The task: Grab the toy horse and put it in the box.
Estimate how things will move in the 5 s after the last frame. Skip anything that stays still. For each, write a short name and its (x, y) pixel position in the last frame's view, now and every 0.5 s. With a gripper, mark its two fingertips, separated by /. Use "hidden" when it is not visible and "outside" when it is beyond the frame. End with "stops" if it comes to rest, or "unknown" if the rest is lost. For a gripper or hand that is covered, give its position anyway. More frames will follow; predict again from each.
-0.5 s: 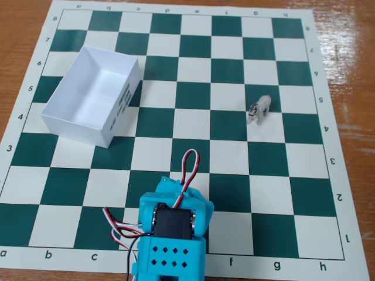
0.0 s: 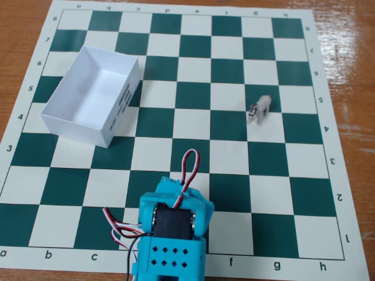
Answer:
gripper: outside outside outside outside (176, 250)/(176, 250) (202, 196)/(206, 189) (228, 182)/(240, 168) (232, 178)/(244, 166) (225, 175)/(234, 164) (225, 174)/(230, 168) (222, 169)/(224, 166)

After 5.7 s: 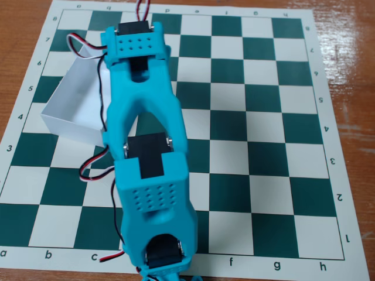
gripper: (149, 152)/(150, 148) (111, 144)/(110, 140) (109, 149)/(108, 145) (114, 147)/(112, 138) (127, 146)/(127, 144) (160, 181)/(160, 181) (176, 246)/(176, 246) outside outside stops

